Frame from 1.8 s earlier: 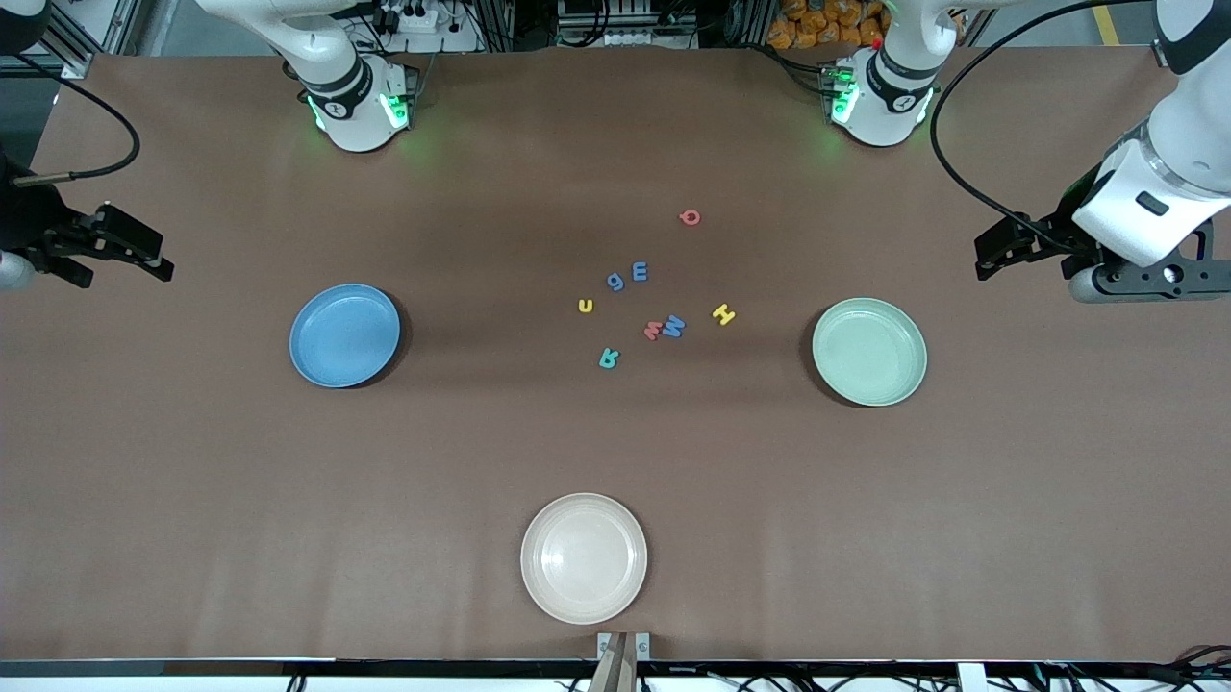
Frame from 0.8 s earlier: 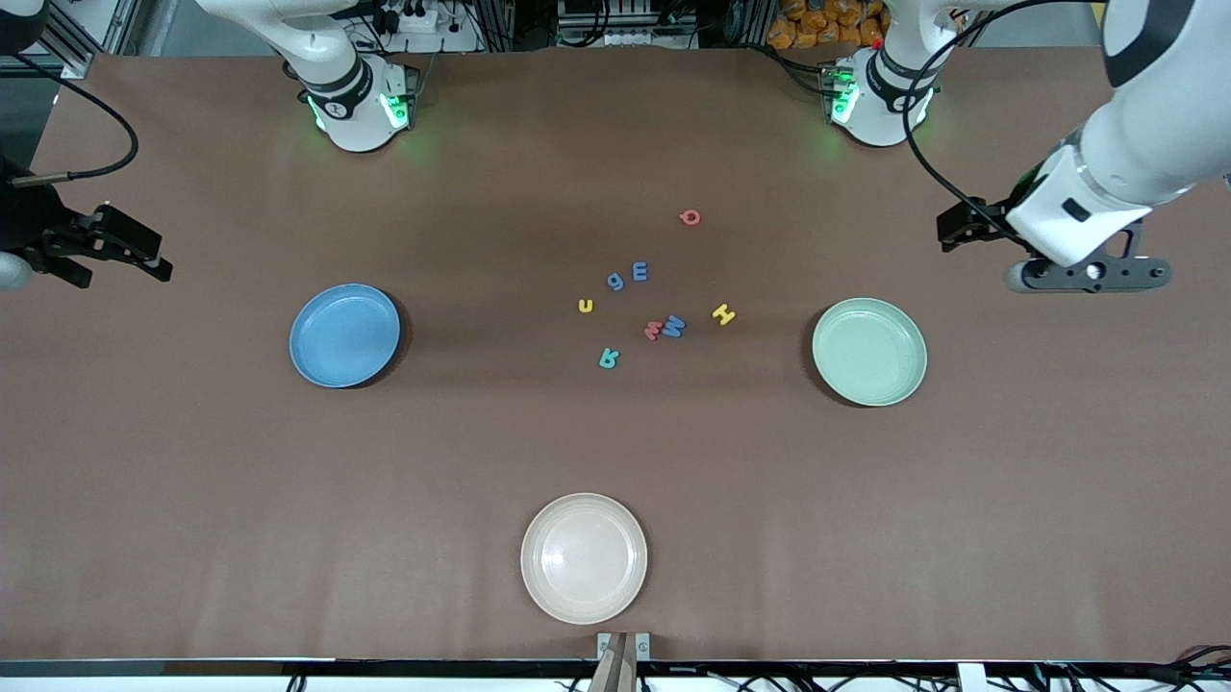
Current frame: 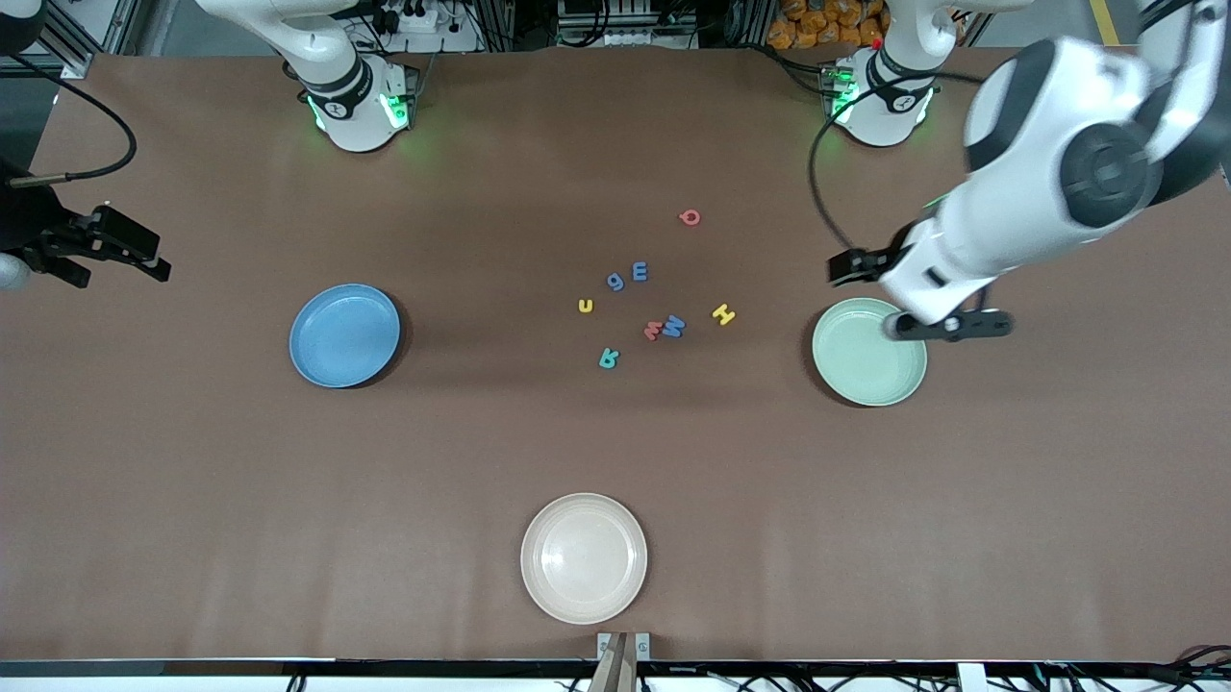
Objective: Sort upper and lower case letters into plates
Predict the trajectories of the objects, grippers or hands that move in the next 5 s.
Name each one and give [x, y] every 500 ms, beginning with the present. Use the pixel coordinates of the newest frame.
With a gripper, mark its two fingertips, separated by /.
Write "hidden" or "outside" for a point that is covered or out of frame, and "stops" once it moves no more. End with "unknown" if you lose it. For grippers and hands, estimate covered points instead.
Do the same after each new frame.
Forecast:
robot's left gripper: [834, 283]/[899, 280] [777, 306]/[834, 302] [737, 317]/[788, 305] [718, 333]/[757, 302] [706, 342]/[738, 309] [710, 335]/[741, 304] [706, 330]/[736, 299] [708, 330]/[734, 303] [713, 326]/[730, 310] stops
robot's right gripper: [91, 280]/[165, 275] [93, 278]/[167, 273] [93, 278]/[167, 273] [93, 278]/[167, 273] [94, 279]/[168, 273] [90, 283]/[165, 277] [63, 282]/[141, 280] [65, 279]/[142, 277] [65, 279]/[143, 276] [88, 285]/[164, 280] [112, 290]/[187, 283]

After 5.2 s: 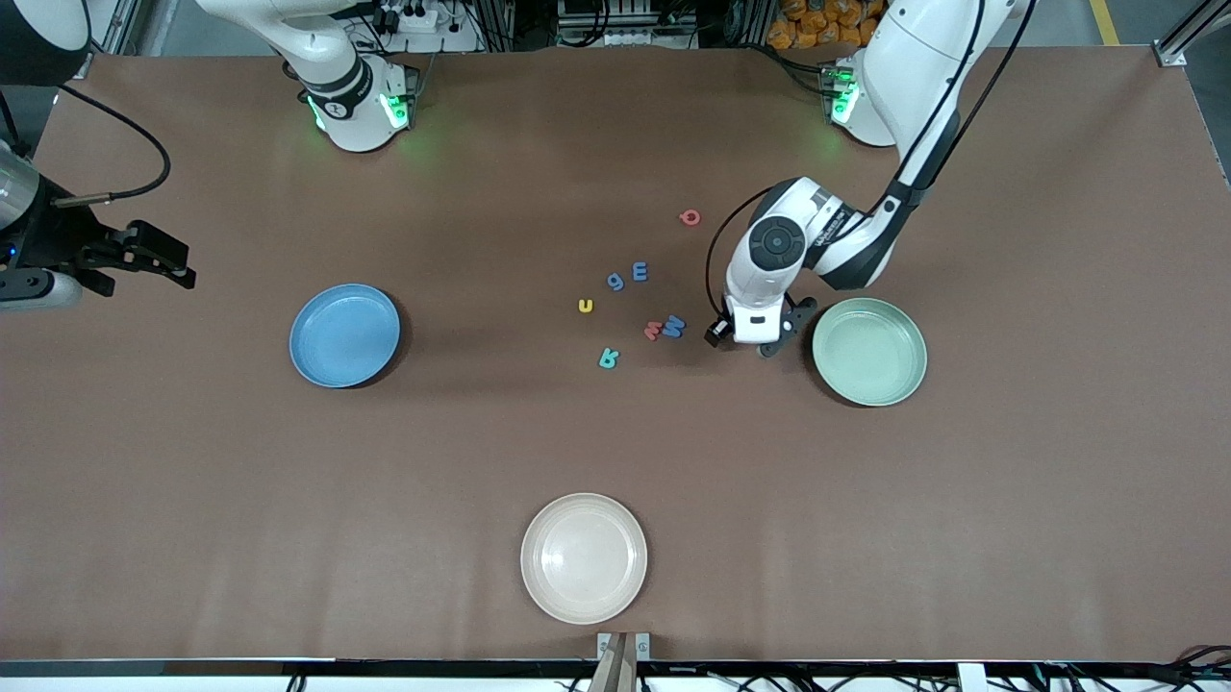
robot's left gripper: [724, 332]/[738, 317] [770, 342]/[786, 328] [820, 348]/[838, 335] [828, 346]/[853, 331] [810, 350]/[852, 324] [741, 341]/[779, 311] [648, 325]/[683, 293] [640, 328]/[670, 292] [657, 342]/[676, 299] stops
robot's right gripper: [116, 289]/[190, 282] [110, 288]/[185, 280] [104, 289]/[180, 280] [111, 286]/[186, 277] [98, 273]/[175, 264] [95, 268]/[172, 260] [119, 274]/[194, 265] [223, 299]/[294, 297] [362, 329]/[425, 334] [442, 315]/[499, 318] [514, 290]/[563, 293]

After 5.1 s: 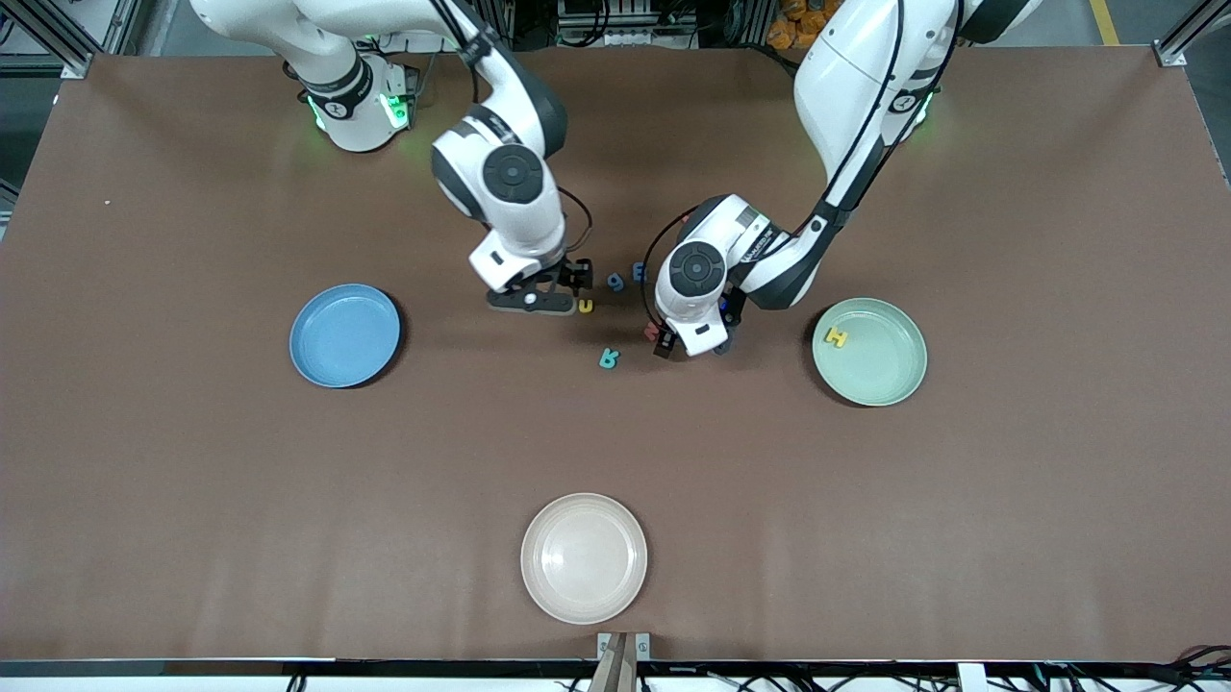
robot's left gripper: [664, 343]/[679, 299] [666, 343]/[680, 304] [665, 347]/[676, 307] [666, 348]/[679, 308] [668, 344]/[678, 311] [670, 337]/[677, 316] [670, 338]/[677, 317] [673, 337]/[679, 318] [684, 334]/[691, 315] [697, 329]/[707, 309] [730, 325]/[743, 308]
robot's right gripper: [528, 288]/[574, 292] [557, 298]/[591, 301] [565, 301]/[596, 303] [573, 303]/[599, 305] [576, 306]/[597, 307] [573, 307]/[594, 308] [573, 312]/[587, 313] [517, 331]/[531, 334] [412, 332]/[428, 334] [333, 330]/[348, 330] [304, 334]/[320, 333]

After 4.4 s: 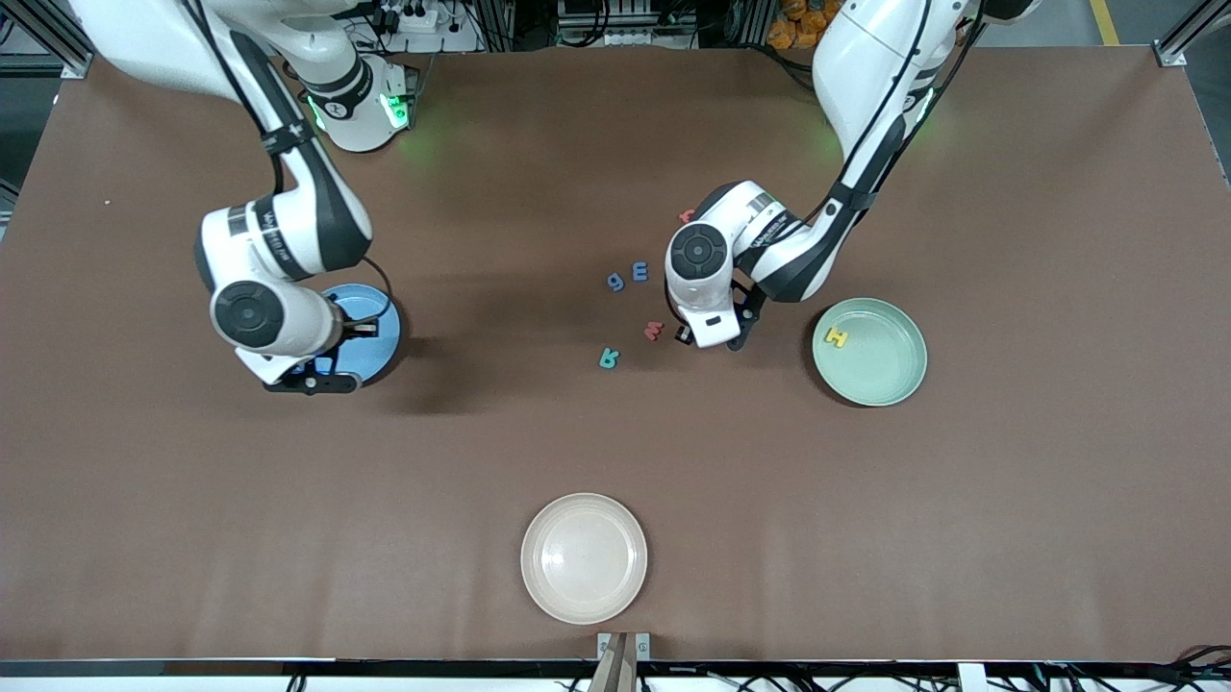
robot's left gripper: [695, 329]/[704, 310] [726, 327]/[738, 309] [766, 318]/[782, 302] [801, 310]/[822, 298] [835, 313]/[857, 305] [844, 325]/[867, 318] [835, 328]/[875, 317] [786, 319]/[832, 299] [746, 314]/[788, 287] [733, 316]/[772, 286] [732, 316]/[771, 286]
robot's right gripper: [340, 330]/[355, 331] [303, 334]/[317, 333] [312, 337]/[352, 332] [366, 339]/[421, 330] [391, 322]/[449, 313] [380, 321]/[443, 312] [389, 322]/[454, 309] [468, 327]/[529, 306] [491, 341]/[548, 314] [489, 348]/[542, 315] [535, 338]/[576, 304]

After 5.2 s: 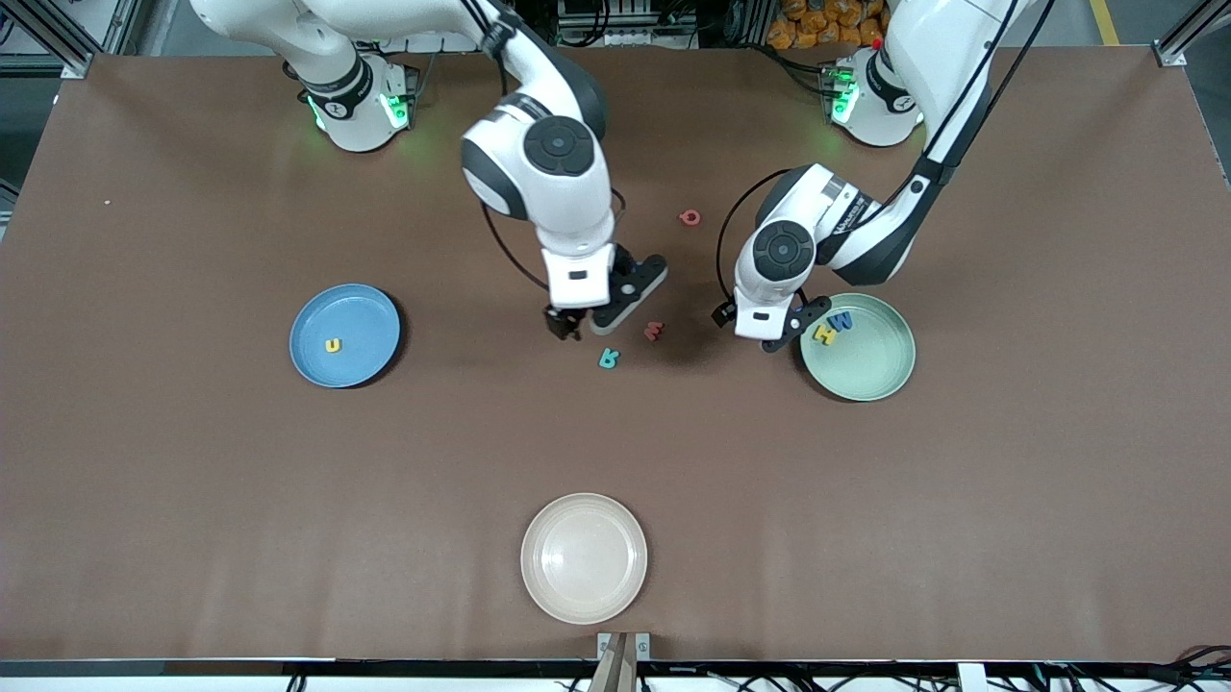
robot's right gripper: [575, 337]/[611, 301] [607, 346]/[638, 312] [636, 337]/[664, 304] [649, 336]/[673, 304] [646, 338]/[666, 308] [645, 343]/[661, 315] [642, 349]/[657, 322] stops

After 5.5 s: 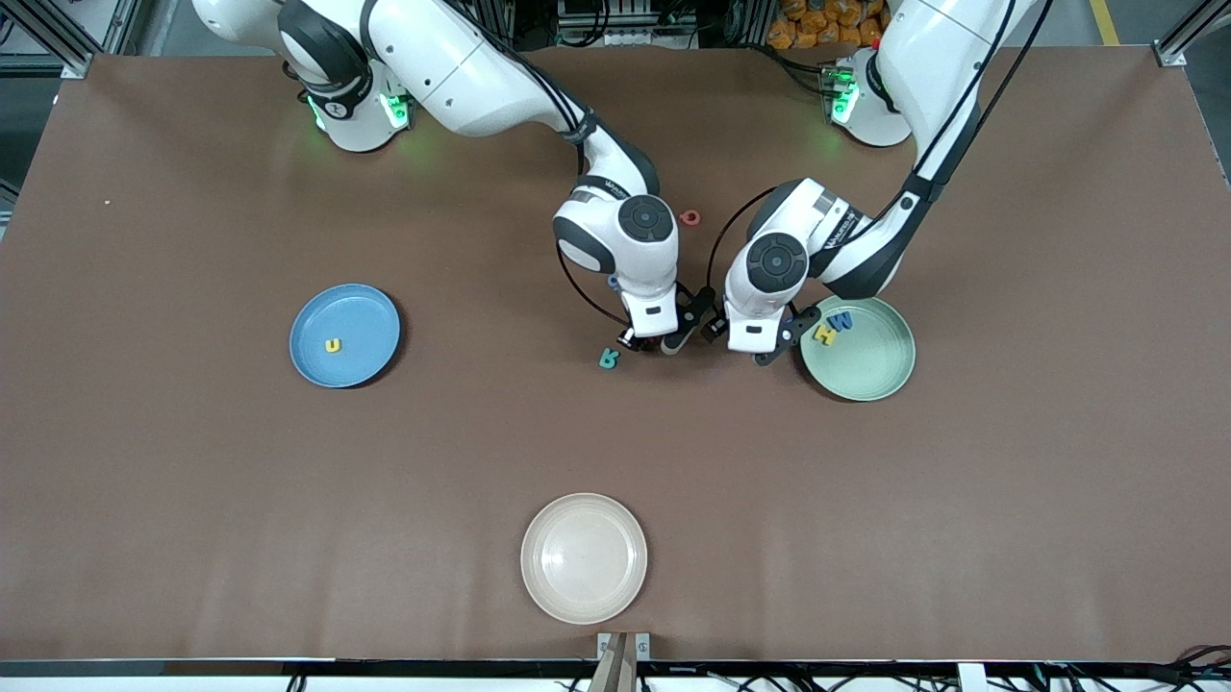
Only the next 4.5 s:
robot's left gripper: [717, 331]/[754, 298] [716, 332]/[753, 299] [706, 331]/[743, 299] [628, 323]/[668, 294] [593, 331]/[640, 314] [587, 347]/[638, 347] [588, 355]/[638, 365] [588, 353]/[635, 367] [589, 343]/[636, 355] [588, 353]/[636, 364]
robot's right gripper: [640, 347]/[651, 332] [626, 340]/[640, 326] [552, 321]/[571, 308] [415, 301]/[438, 293] [340, 308]/[361, 304] [335, 319]/[355, 316] [323, 325]/[356, 320] [284, 329]/[338, 320] [215, 317]/[277, 309] [165, 297]/[231, 288]

